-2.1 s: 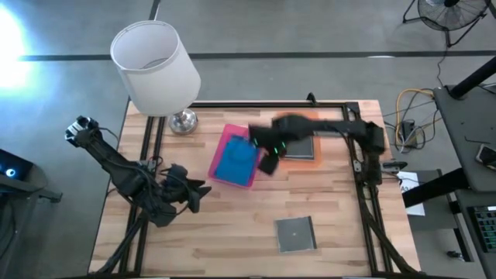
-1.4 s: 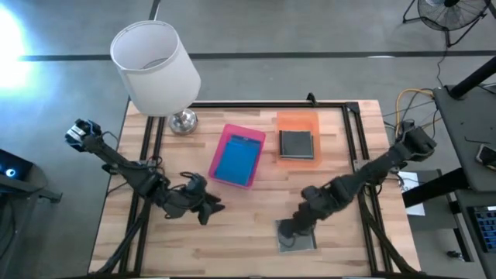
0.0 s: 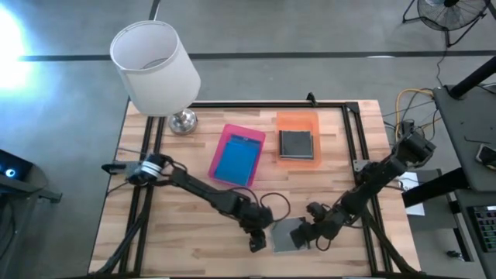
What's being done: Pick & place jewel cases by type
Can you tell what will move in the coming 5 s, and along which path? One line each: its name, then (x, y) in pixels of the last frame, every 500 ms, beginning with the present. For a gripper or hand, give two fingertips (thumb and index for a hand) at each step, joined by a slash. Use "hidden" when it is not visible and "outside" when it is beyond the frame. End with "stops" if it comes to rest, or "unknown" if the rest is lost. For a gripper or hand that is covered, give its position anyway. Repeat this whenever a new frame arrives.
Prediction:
dark CD jewel case: (290, 235) (281, 238) (278, 240) (277, 239) (276, 237) (275, 233) (272, 231) (269, 231) (266, 230) (263, 228) (259, 224)
robot's left gripper: (262, 234)/(264, 242) (261, 234)/(263, 242) (258, 234)/(260, 242) (256, 233)/(259, 241) (255, 233)/(257, 241) (254, 233)/(257, 242) (253, 234)/(255, 242) (253, 234)/(255, 242) (252, 234)/(254, 243) (250, 235)/(252, 244) (247, 234)/(249, 243)
robot's right gripper: (304, 237)/(308, 236) (293, 241)/(297, 240) (287, 244)/(291, 241) (283, 243)/(286, 240) (291, 234)/(295, 231) (290, 235)/(295, 234) (284, 238)/(288, 235) (281, 243)/(285, 239) (274, 241)/(275, 235) (271, 232)/(272, 224) (268, 226)/(271, 221)

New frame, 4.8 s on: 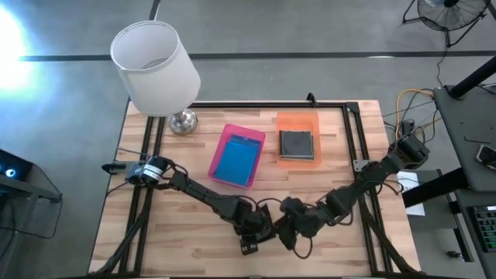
dark CD jewel case: (260, 225) (257, 224) (250, 221) (247, 219) (248, 219) (249, 219) (250, 219) (265, 196) (298, 150) (299, 139) (298, 143)
passerby's hand: outside outside outside outside outside outside (9, 157)/(30, 163) (59, 98)/(85, 115) outside outside outside
robot's left gripper: (248, 235)/(250, 243) (246, 232)/(248, 240) (241, 228)/(244, 237) (240, 227)/(243, 235) (241, 226)/(244, 234) (241, 225)/(244, 234) (230, 215)/(234, 222) (213, 199)/(218, 204) (213, 194)/(218, 198) stops
robot's right gripper: (269, 227)/(271, 221) (267, 226)/(270, 222) (256, 221)/(260, 218) (257, 217)/(260, 215) (255, 218)/(260, 217) (253, 225)/(258, 222) (258, 222)/(259, 222) (273, 200)/(274, 200) (308, 150)/(308, 150) (302, 144)/(302, 144) (302, 144)/(306, 145)

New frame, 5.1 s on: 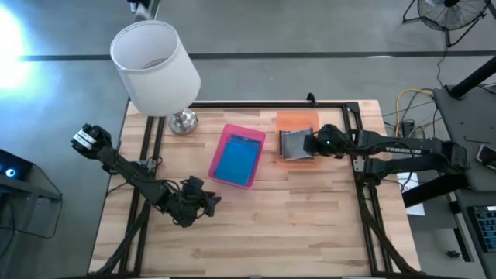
robot's left gripper: (215, 195)/(221, 198) (216, 195)/(221, 198) (233, 179)/(235, 183) (229, 170)/(229, 175) (238, 168)/(236, 175) (215, 151)/(212, 159) (212, 160)/(209, 167) (204, 156)/(203, 162) (202, 156)/(202, 162) (202, 154)/(202, 159) (196, 150)/(194, 155)
robot's right gripper: (306, 146)/(311, 148) (314, 141)/(322, 140) (302, 139)/(306, 135) (316, 148)/(317, 141) (311, 160)/(307, 152) (334, 159)/(329, 151) (335, 164)/(330, 156) (340, 166)/(335, 158) (332, 166)/(327, 158) (318, 171)/(316, 163) (315, 171)/(313, 164)

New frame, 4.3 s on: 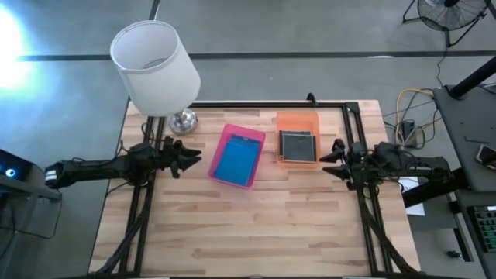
robot's left gripper: (202, 154)/(202, 159) (199, 152)/(199, 157) (194, 148)/(193, 154) (197, 154)/(196, 159) (197, 157)/(197, 162) stops

